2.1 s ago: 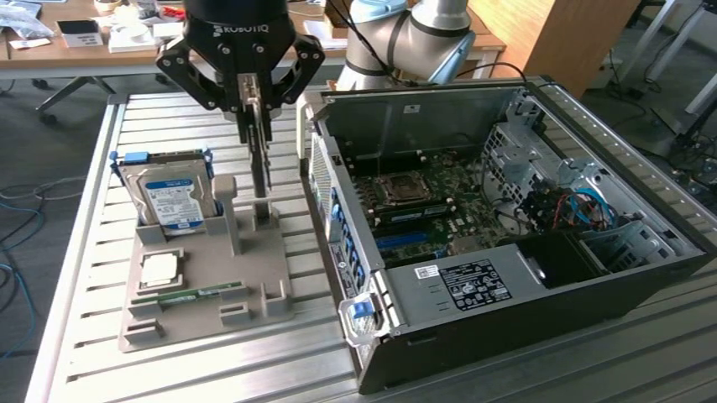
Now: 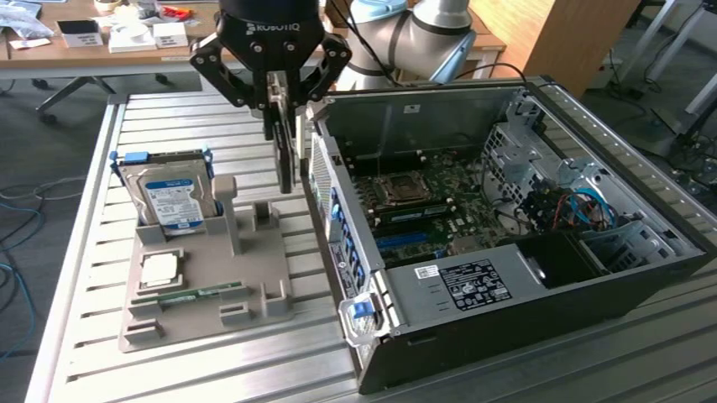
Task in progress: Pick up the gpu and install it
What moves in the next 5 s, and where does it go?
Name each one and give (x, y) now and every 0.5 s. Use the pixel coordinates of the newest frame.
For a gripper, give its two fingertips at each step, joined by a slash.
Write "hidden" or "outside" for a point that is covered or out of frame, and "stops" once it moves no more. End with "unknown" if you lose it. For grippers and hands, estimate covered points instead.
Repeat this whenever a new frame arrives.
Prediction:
graphics card with black fan: (282, 134) (288, 133) (295, 133) (302, 132) (310, 131) (321, 130) (331, 129) (341, 128) (350, 128) (360, 127) (369, 126)
gripper: (286, 134)/(269, 135) (292, 133)/(275, 135) (297, 132)/(280, 134) (304, 131)/(287, 133) (312, 130)/(295, 132) (321, 129)/(305, 131) (331, 128)/(315, 129) (340, 127)/(325, 128) (349, 126)/(334, 127) (358, 124)/(343, 126) (367, 123)/(352, 125)

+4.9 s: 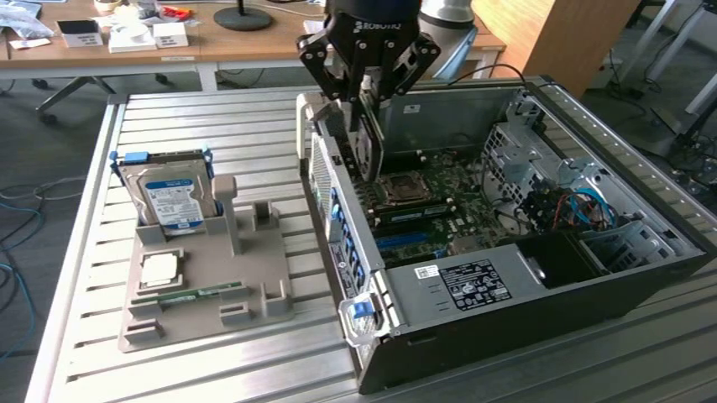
graphics card with black fan: (367, 127) (377, 125) (386, 124) (395, 123) (405, 122) (413, 122) (422, 120) (431, 119) (439, 118) (445, 117) (452, 116)
gripper: (365, 123)/(350, 125) (375, 122)/(360, 124) (384, 121)/(369, 122) (394, 119)/(380, 121) (404, 118)/(389, 120) (413, 117)/(399, 118) (422, 116)/(408, 117) (430, 114)/(416, 116) (438, 113)/(424, 114) (447, 112)/(434, 113) (458, 110)/(444, 111)

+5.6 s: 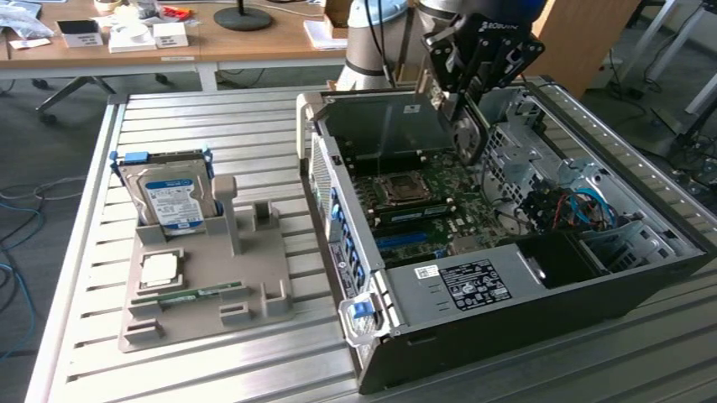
graphics card with black fan: (460, 115) (466, 114) (472, 114) (477, 113) (483, 112) (488, 111) (493, 110) (499, 110) (499, 110) (500, 110) (505, 109)
gripper: (464, 109)/(451, 110) (470, 108)/(457, 109) (476, 107)/(464, 108) (482, 106)/(470, 107) (488, 105)/(475, 106) (493, 104)/(481, 105) (500, 103)/(487, 104) (506, 103)/(493, 104) stops

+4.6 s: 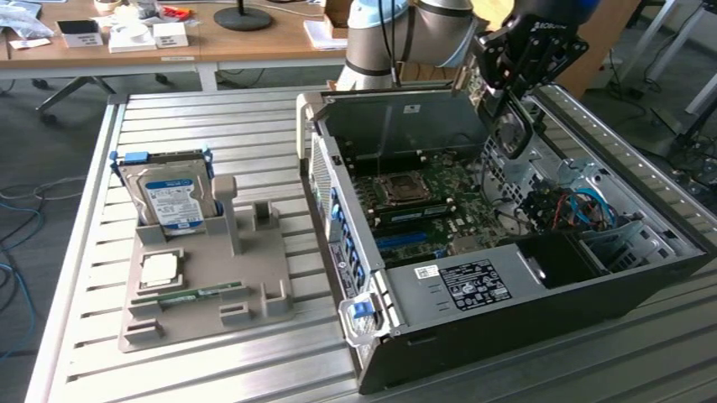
graphics card with black fan: (501, 110) (506, 109) (512, 108) (518, 107) (522, 106) (526, 106) (530, 105) (533, 105) (537, 104) (540, 104) (543, 105)
gripper: (507, 102)/(495, 103) (512, 102)/(500, 103) (519, 101)/(507, 102) (526, 100)/(514, 101) (533, 99)/(522, 100) (539, 99)/(527, 100) (539, 99)/(527, 100) (540, 99)/(528, 100) (545, 98)/(534, 99) (551, 97)/(540, 98) (557, 97)/(546, 98)

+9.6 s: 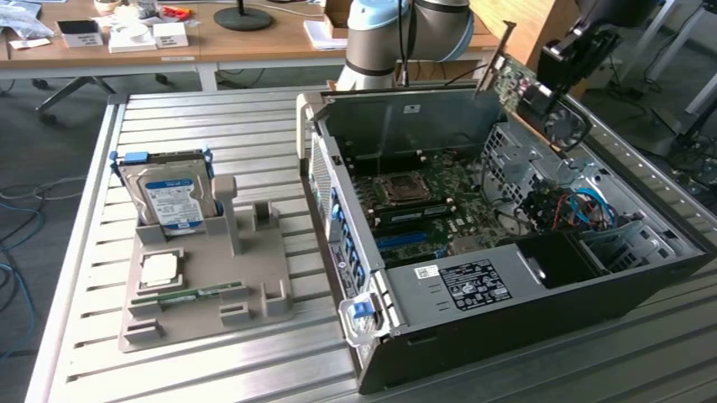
graphics card with black fan: (539, 104) (536, 103) (534, 103) (531, 103) (529, 103) stops

